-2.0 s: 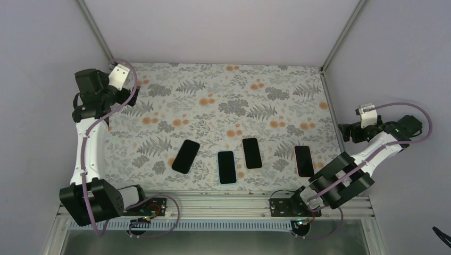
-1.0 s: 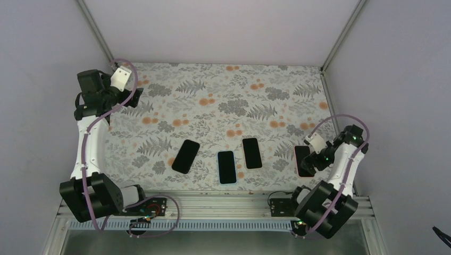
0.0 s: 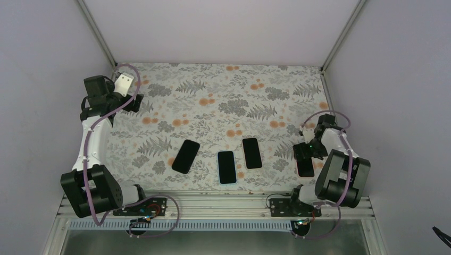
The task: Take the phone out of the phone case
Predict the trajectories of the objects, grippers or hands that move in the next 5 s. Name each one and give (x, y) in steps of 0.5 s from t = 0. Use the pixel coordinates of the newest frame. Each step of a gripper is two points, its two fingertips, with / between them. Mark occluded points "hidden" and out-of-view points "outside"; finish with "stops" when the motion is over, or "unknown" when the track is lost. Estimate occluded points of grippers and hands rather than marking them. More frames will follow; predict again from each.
blue phone with black screen: (304, 161) (303, 162) (302, 157) (280, 124) (245, 110) (224, 106) (215, 100) (212, 99) (208, 96) (209, 98) (211, 99)
pink phone case: (304, 161) (303, 162) (302, 157) (280, 124) (245, 110) (224, 106) (215, 100) (212, 99) (208, 95) (209, 98) (211, 99)
robot's left gripper: (120, 86)/(142, 96) (121, 86)/(142, 96) (132, 83)/(152, 94) (197, 68)/(207, 78) (206, 90)/(214, 91) (205, 91)/(213, 91) (208, 93)/(212, 92) (209, 94)/(209, 94) (201, 93)/(201, 95) (202, 97)/(202, 99) (205, 98)/(205, 100)
robot's right gripper: (295, 158)/(315, 154) (293, 162)/(312, 158) (295, 159)/(309, 156) (272, 126)/(285, 118) (237, 111)/(247, 100) (218, 108)/(227, 96) (210, 103)/(220, 90) (206, 104)/(218, 87) (240, 104)/(247, 87) (234, 113)/(237, 101) (230, 109)/(233, 98)

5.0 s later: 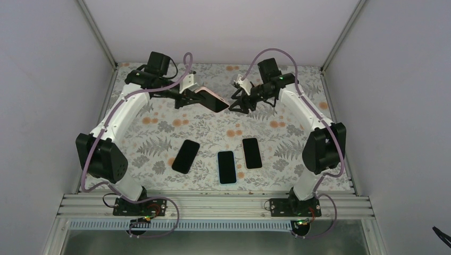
blue phone with black screen: (211, 99) (214, 103) (214, 102) (214, 102) (213, 102) (212, 99) (210, 98) (209, 100) (205, 104) (204, 98) (211, 67)
pink phone case: (211, 99) (214, 103) (214, 102) (214, 102) (213, 102) (212, 99) (210, 97) (209, 99) (205, 103) (204, 98) (211, 67)
robot's left gripper: (205, 98)/(205, 100) (208, 101)/(208, 103) (208, 101)/(208, 102) (208, 101)/(208, 102) (207, 100)/(207, 102) (206, 99)/(206, 101) (205, 97)/(205, 99) (204, 97)/(204, 99) (201, 102)/(201, 104) (202, 86)/(204, 96) (194, 51)/(206, 78)
robot's right gripper: (230, 109)/(233, 98) (230, 105)/(234, 94) (235, 111)/(239, 100) (233, 112)/(236, 101) (232, 109)/(236, 98) (231, 103)/(235, 92) (228, 102)/(233, 90) (221, 102)/(225, 89) (212, 109)/(213, 98) (208, 105)/(209, 104) (220, 76)/(221, 75)

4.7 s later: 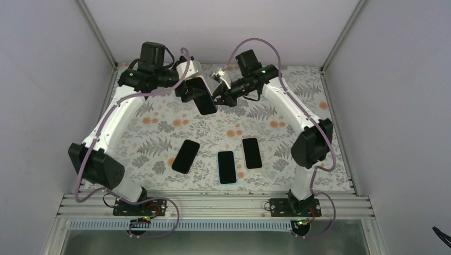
blue phone with black screen: (202, 95) (218, 45) (218, 42) (218, 42) (217, 37) (214, 32) (212, 31) (184, 75) (157, 121) (159, 131) (160, 132)
pink phone case: (202, 95) (219, 45) (220, 42) (219, 42) (218, 37) (216, 32) (215, 31) (249, 77) (284, 124) (283, 132) (284, 131)
robot's left gripper: (200, 68)/(206, 92) (211, 57)/(223, 82) (214, 49)/(229, 70) (208, 46)/(224, 63) (210, 49)/(221, 59) (200, 41)/(210, 46) (205, 43)/(206, 44) (178, 62)/(179, 63) (150, 125)/(151, 126) (156, 124)/(162, 144) (179, 90)/(188, 113)
robot's right gripper: (209, 102)/(210, 101) (224, 54)/(225, 54) (223, 52)/(224, 52) (222, 52)/(223, 52) (221, 50)/(222, 49) (212, 44)/(213, 44) (213, 44)/(214, 43) (261, 72)/(262, 72) (289, 131)/(290, 131) (292, 136)/(307, 132) (260, 141)/(276, 130)

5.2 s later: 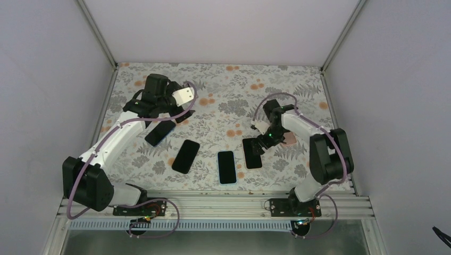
phone in cream case: (252, 153) (249, 153) (253, 153) (253, 147) (250, 138) (246, 129) (228, 115) (221, 107) (216, 103) (217, 99) (218, 104)
robot's left gripper: (183, 90)/(194, 111) (181, 89)/(192, 110) (177, 93)/(190, 113) (178, 93)/(190, 113) (183, 90)/(194, 110) (207, 87)/(212, 104) (214, 90)/(218, 99) (211, 92)/(216, 99) (215, 97)/(215, 97) (212, 96)/(212, 98) (213, 102)/(213, 104)
robot's right gripper: (254, 154)/(269, 145) (236, 150)/(249, 140) (242, 158)/(254, 143) (249, 161)/(261, 146) (252, 160)/(261, 148) (251, 142)/(260, 129) (229, 121)/(239, 106) (224, 113)/(233, 98) (218, 108)/(228, 93) (234, 104)/(247, 86) (235, 112)/(243, 98)

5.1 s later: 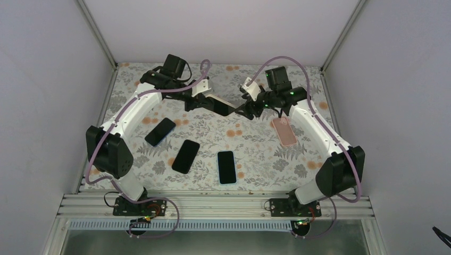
phone in cream case: (218, 105) (219, 105) (219, 104) (218, 104) (222, 110) (225, 113) (225, 112) (224, 109) (221, 107) (217, 114) (212, 118)
robot's left gripper: (212, 103)/(213, 105) (213, 102)/(213, 104) (212, 102)/(212, 104) (213, 101)/(213, 103) (217, 111)/(217, 113) (218, 110)/(217, 112) (218, 109)/(218, 111) (217, 108)/(217, 110) (216, 103)/(216, 105) (213, 110)/(213, 112) (208, 117)/(209, 119)
robot's right gripper: (236, 111)/(244, 97) (239, 112)/(246, 100) (238, 109)/(245, 99) (238, 101)/(246, 91) (238, 92)/(248, 80) (246, 117)/(254, 102) (244, 119)/(251, 105) (242, 116)/(249, 103) (239, 107)/(246, 95) (228, 116)/(233, 103) (218, 124)/(217, 111)

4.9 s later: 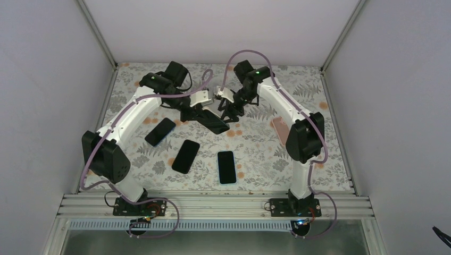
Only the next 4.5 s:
phone in cream case: (213, 120) (213, 109) (229, 65) (229, 48) (229, 46) (227, 46) (225, 45) (225, 44) (224, 42) (222, 37)
robot's left gripper: (208, 117)/(209, 118) (209, 98)/(212, 112) (208, 72)/(219, 96) (224, 60)/(238, 81) (220, 51)/(237, 70) (219, 51)/(236, 69) (216, 51)/(233, 68) (215, 50)/(233, 68) (213, 48)/(231, 63) (206, 45)/(221, 52)
robot's right gripper: (218, 123)/(218, 111) (215, 116)/(215, 115) (237, 74)/(238, 73) (237, 55)/(237, 55) (235, 55)/(236, 55) (234, 55)/(235, 55) (232, 55)/(233, 54) (232, 55)/(233, 54) (231, 52)/(232, 52) (224, 49)/(225, 49)

